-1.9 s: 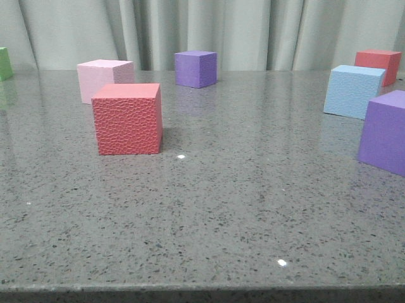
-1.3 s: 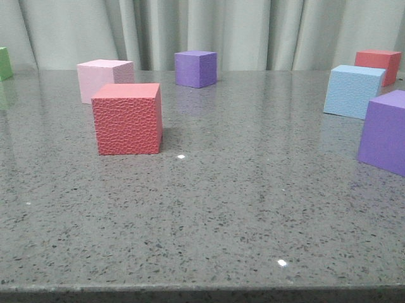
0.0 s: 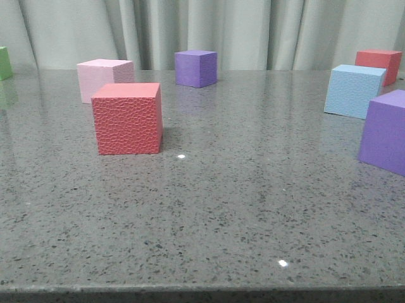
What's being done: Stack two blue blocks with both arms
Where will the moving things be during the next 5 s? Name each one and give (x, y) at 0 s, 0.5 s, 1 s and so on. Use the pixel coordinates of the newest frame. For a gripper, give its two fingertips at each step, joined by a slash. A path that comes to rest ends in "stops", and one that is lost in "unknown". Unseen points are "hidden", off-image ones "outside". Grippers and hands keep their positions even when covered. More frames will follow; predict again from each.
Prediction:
textured light blue block: (354, 92) (354, 92) (354, 92) (354, 92) (354, 92) (354, 92) (354, 92) (353, 92) (355, 86) (338, 77) (242, 61)
robot's right gripper: outside outside outside outside (357, 5)/outside (328, 39)/(372, 52) (328, 50)/(372, 62) (333, 68)/(380, 79) (338, 80)/(380, 88) (320, 56)/(359, 63) (224, 16)/(261, 26)

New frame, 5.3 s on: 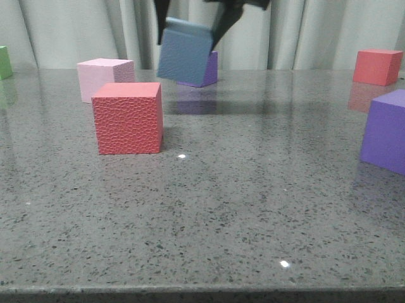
textured light blue block: (185, 52) (177, 73) (176, 88) stops
smooth light blue block: hidden hidden hidden hidden hidden hidden hidden hidden hidden (40, 0) (109, 16)
robot's right gripper: (167, 38)/(202, 49) (157, 62)/(190, 71) (154, 61)/(194, 71) (164, 3)/(200, 13) outside outside outside outside outside outside outside

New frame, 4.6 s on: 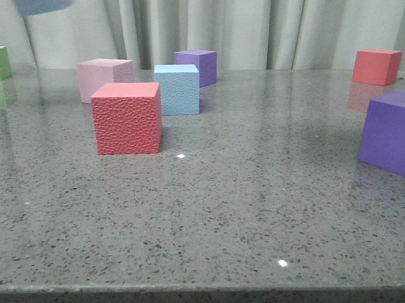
smooth light blue block: (40, 0) (126, 20) (163, 30) (168, 41) (171, 47) stops
robot's left gripper: outside outside (140, 9)/outside (139, 10)/outside outside outside outside outside outside outside outside

